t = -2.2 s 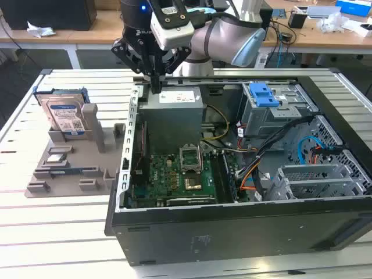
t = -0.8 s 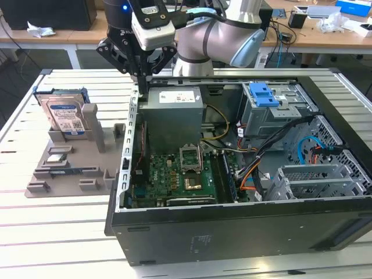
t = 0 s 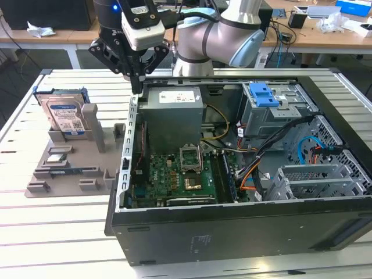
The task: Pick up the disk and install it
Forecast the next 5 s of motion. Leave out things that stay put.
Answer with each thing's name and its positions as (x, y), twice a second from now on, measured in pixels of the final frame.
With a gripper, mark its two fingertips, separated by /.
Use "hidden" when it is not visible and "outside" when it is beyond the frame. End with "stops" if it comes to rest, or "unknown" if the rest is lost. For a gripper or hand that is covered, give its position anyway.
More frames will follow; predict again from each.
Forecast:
black two-finger gripper: (135, 94)/(139, 94) (132, 94)/(136, 94) (128, 94)/(133, 94) (124, 94)/(129, 94) (121, 94)/(125, 94) (117, 94)/(122, 94) (115, 94)/(119, 94) (112, 94)/(116, 94) (109, 94)/(113, 94) (106, 94)/(110, 94) (103, 94)/(108, 94)

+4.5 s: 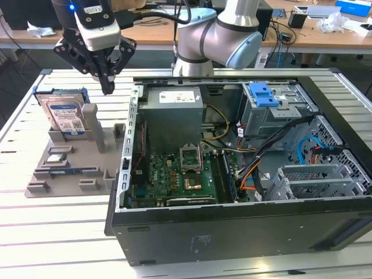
black two-finger gripper: (106, 94)/(110, 94) (103, 94)/(108, 94) (100, 94)/(105, 94) (97, 94)/(102, 94) (95, 94)/(100, 94) (92, 94)/(97, 94) (90, 94)/(94, 94) (87, 94)/(91, 94) (82, 94)/(87, 94) (77, 95)/(82, 94) (71, 95)/(76, 94)

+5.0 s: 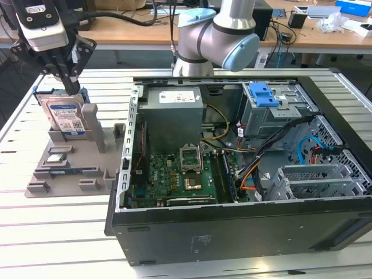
black two-finger gripper: (71, 95)/(76, 94) (66, 95)/(71, 94) (61, 95)/(66, 94) (56, 95)/(61, 94) (51, 95)/(56, 94) (47, 94)/(52, 93) (43, 93)/(48, 92) (39, 91)/(44, 91) (35, 90)/(40, 90) stops

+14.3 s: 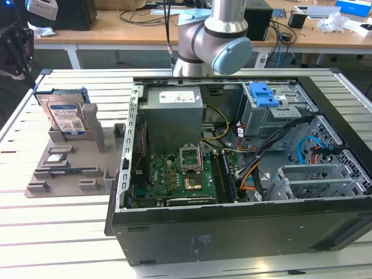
black two-finger gripper: (32, 89)/(34, 87) (31, 89)/(35, 84) (30, 90)/(36, 82) (28, 91)/(37, 80) (27, 91)/(37, 78) (29, 89)/(40, 75) (34, 85)/(44, 72) (38, 81)/(48, 68) (40, 78)/(50, 65) (43, 75)/(52, 63) (45, 73)/(54, 60)

